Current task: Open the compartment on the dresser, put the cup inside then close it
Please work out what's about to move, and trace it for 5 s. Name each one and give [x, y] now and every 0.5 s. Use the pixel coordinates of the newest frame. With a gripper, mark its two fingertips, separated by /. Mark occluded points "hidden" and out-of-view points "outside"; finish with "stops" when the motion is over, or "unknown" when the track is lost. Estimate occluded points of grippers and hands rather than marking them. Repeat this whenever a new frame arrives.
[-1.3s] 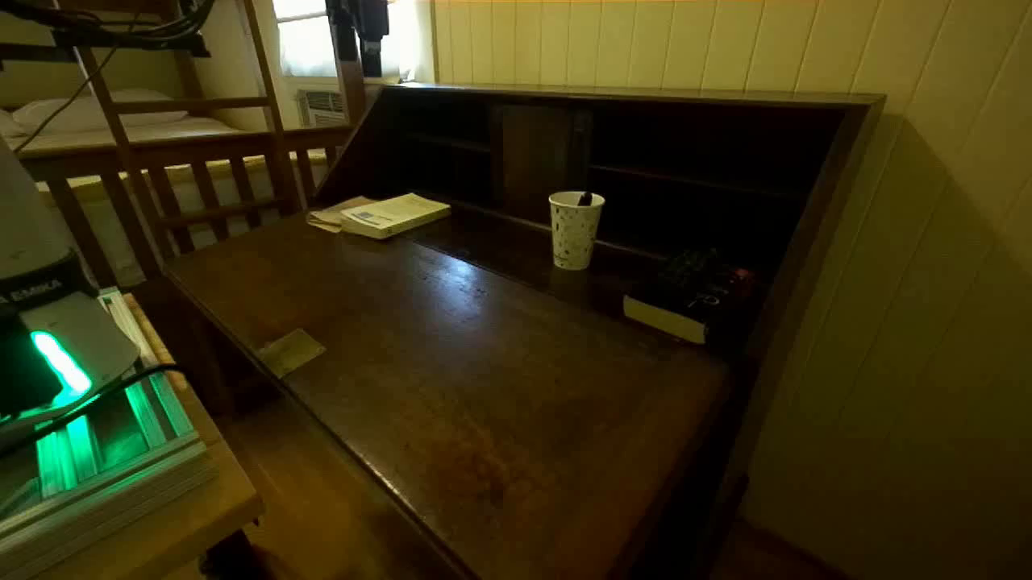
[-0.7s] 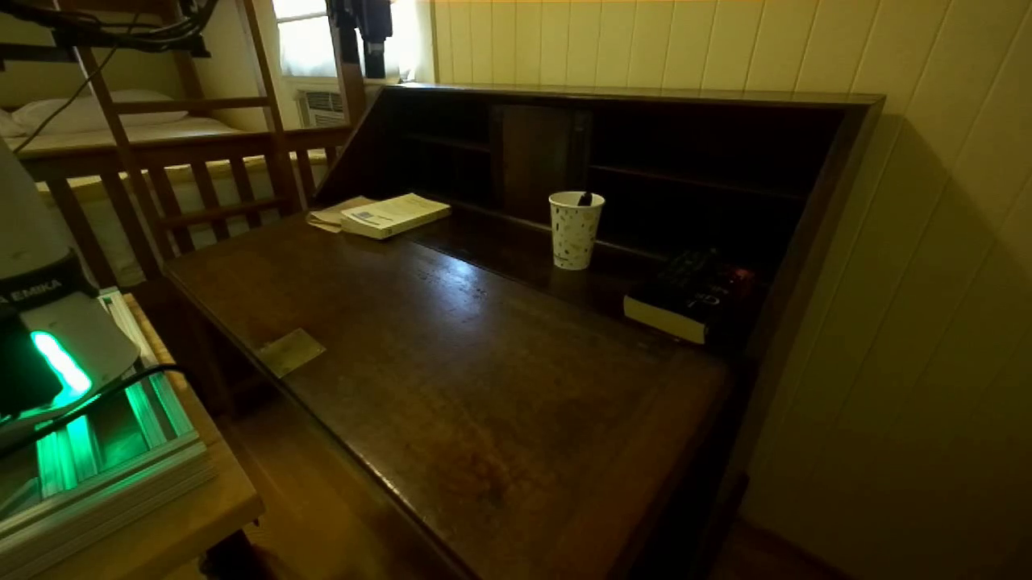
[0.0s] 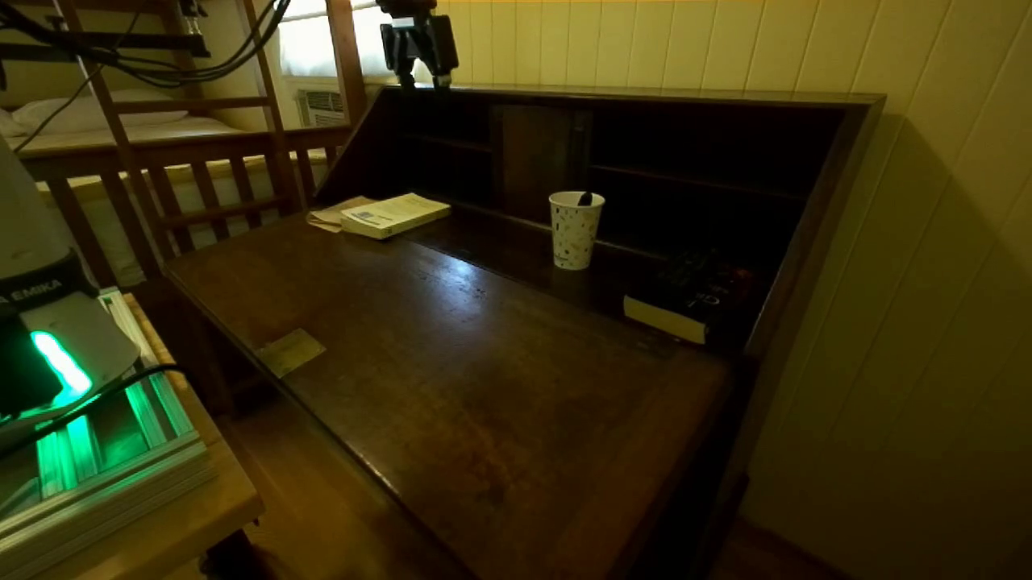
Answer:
gripper: [446, 105]/[416, 103] [477, 117]/[448, 122] [483, 121]/[456, 125] [488, 116]/[462, 124] [489, 119]/[468, 126] [498, 121]/[479, 129] [504, 127]/[486, 134] [512, 133]/[494, 139] [515, 135]/[497, 140] stops

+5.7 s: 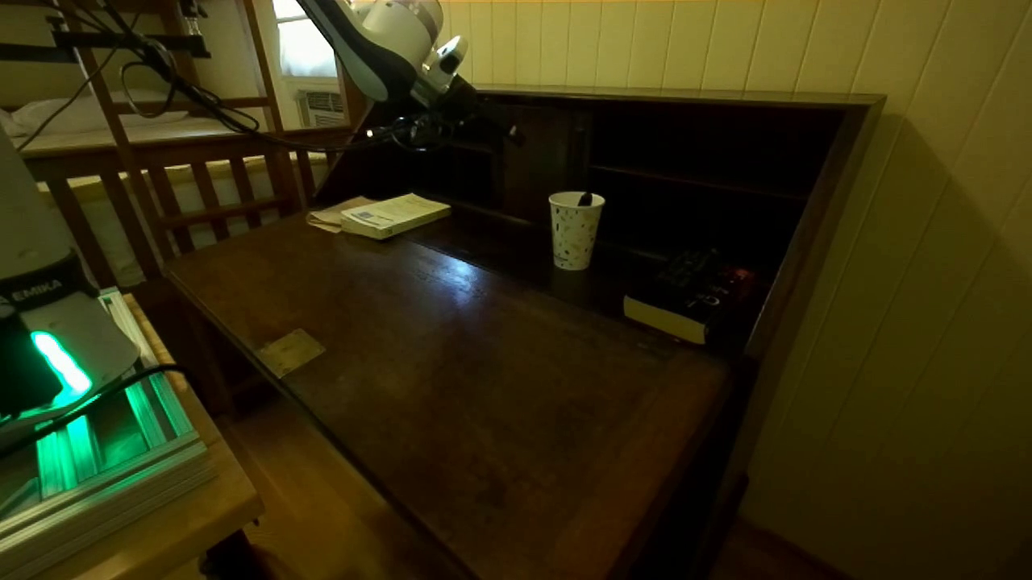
gripper: [522, 143]/[504, 147] [520, 145]/[503, 150] [516, 146]/[498, 154] [511, 151]/[493, 160] [513, 166]/[495, 175] [516, 169]/[499, 179] [527, 154]/[510, 169] [532, 149]/[516, 165] [531, 145]/[515, 163] [512, 140]/[496, 155] [498, 129]/[481, 139]

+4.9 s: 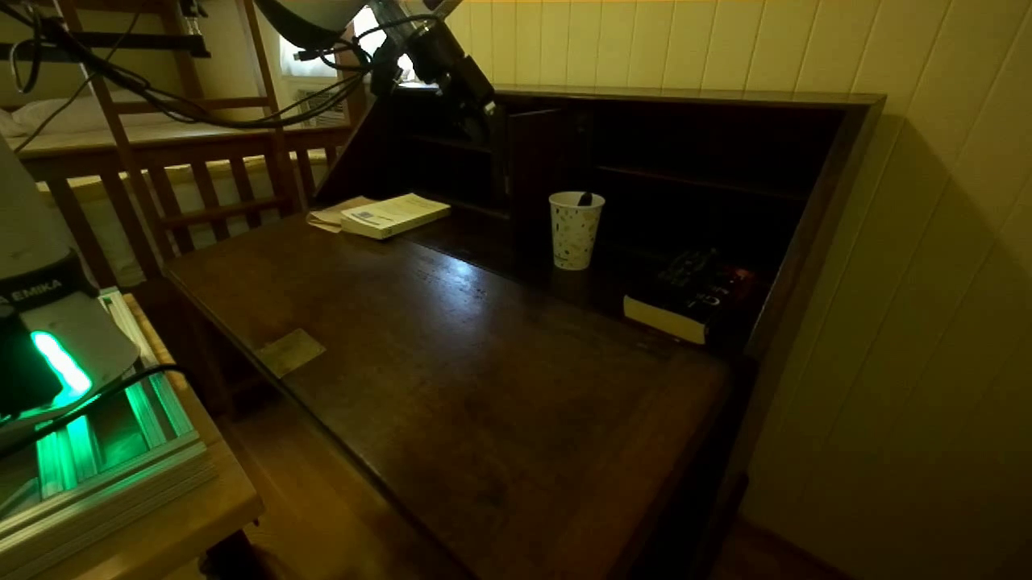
gripper: [500, 128]/[484, 140] [493, 127]/[479, 134] [497, 123]/[488, 129] [514, 136]/[508, 136] [537, 173]/[531, 159] [553, 193]/[546, 172] [571, 194]/[559, 172] [581, 210]/[569, 187] [577, 220]/[566, 198] [571, 225]/[567, 216] [575, 215]/[575, 214]

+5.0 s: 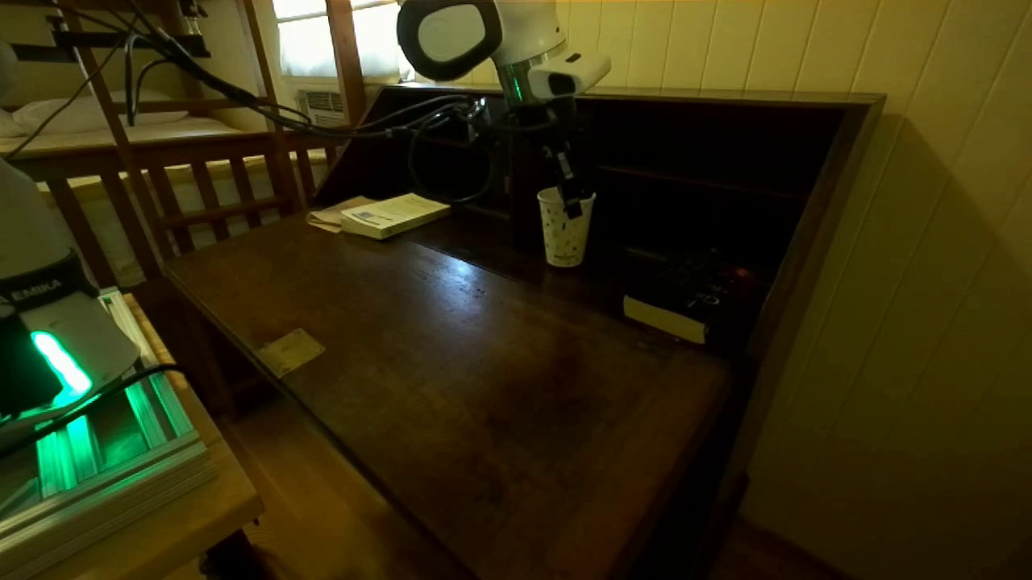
patterned paper cup: [564, 226] [573, 176] [568, 122] [549, 68] [518, 38] [486, 51] [472, 93] [469, 128] [469, 160] [485, 175] [504, 178]
gripper: [575, 215]/[575, 214] [587, 165]/[586, 165] [581, 97]/[580, 97] [560, 35]/[559, 35] [529, 4]/[528, 4] [496, 24]/[495, 24] [484, 73]/[483, 72] [482, 109]/[481, 109] [483, 143]/[482, 143] [497, 162]/[497, 161] [517, 166]/[517, 165]

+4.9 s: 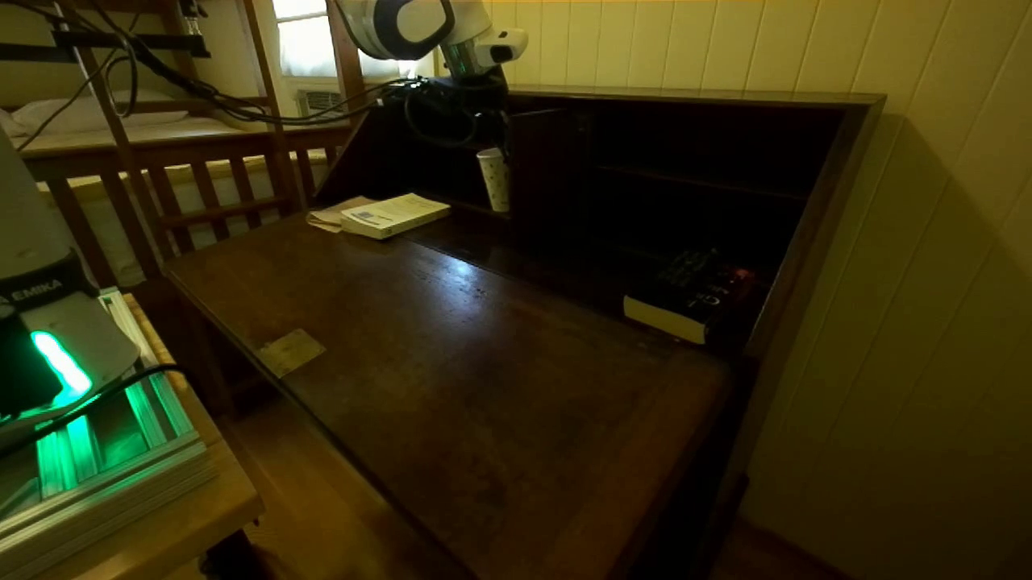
patterned paper cup: [500, 177] [515, 180] [527, 184] [532, 187] stops
gripper: [513, 165]/[513, 164] [525, 169]/[524, 168] [536, 172]/[535, 171] [541, 173]/[541, 173] [546, 176]/[537, 170] [548, 176]/[530, 163] [551, 174]/[532, 160] [551, 171]/[538, 161] [550, 168]/[539, 159] [537, 162]/[529, 154] [525, 157]/[519, 149]

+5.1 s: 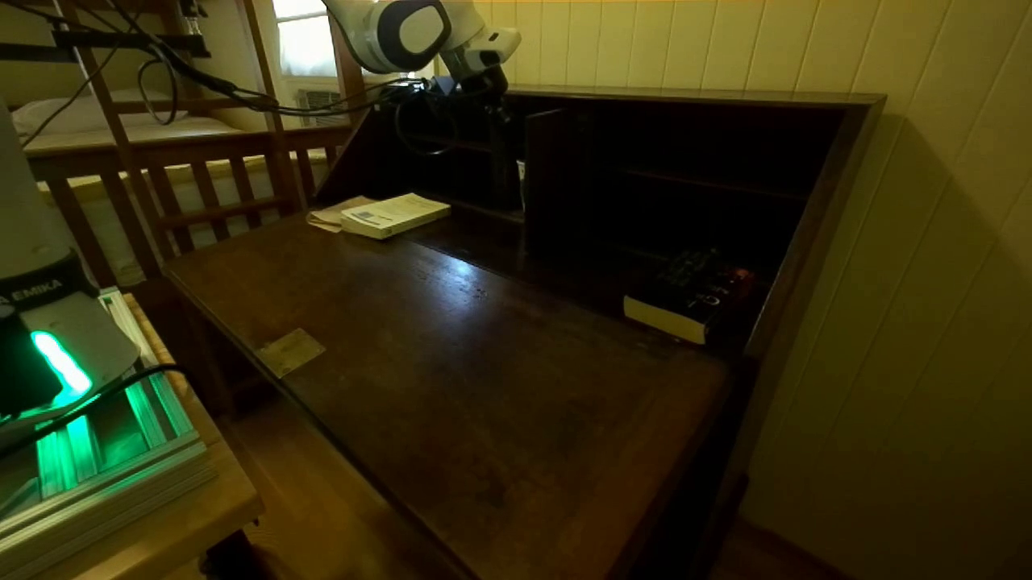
gripper: [523, 157]/[516, 149] [499, 157]/[491, 146] [475, 161]/[463, 146] [473, 146]/[453, 136] [492, 134]/[463, 128] [509, 125]/[474, 120] [521, 114]/[481, 111] [527, 113]/[485, 112] [536, 118]/[492, 115] [545, 127]/[503, 120] [536, 129]/[496, 120]

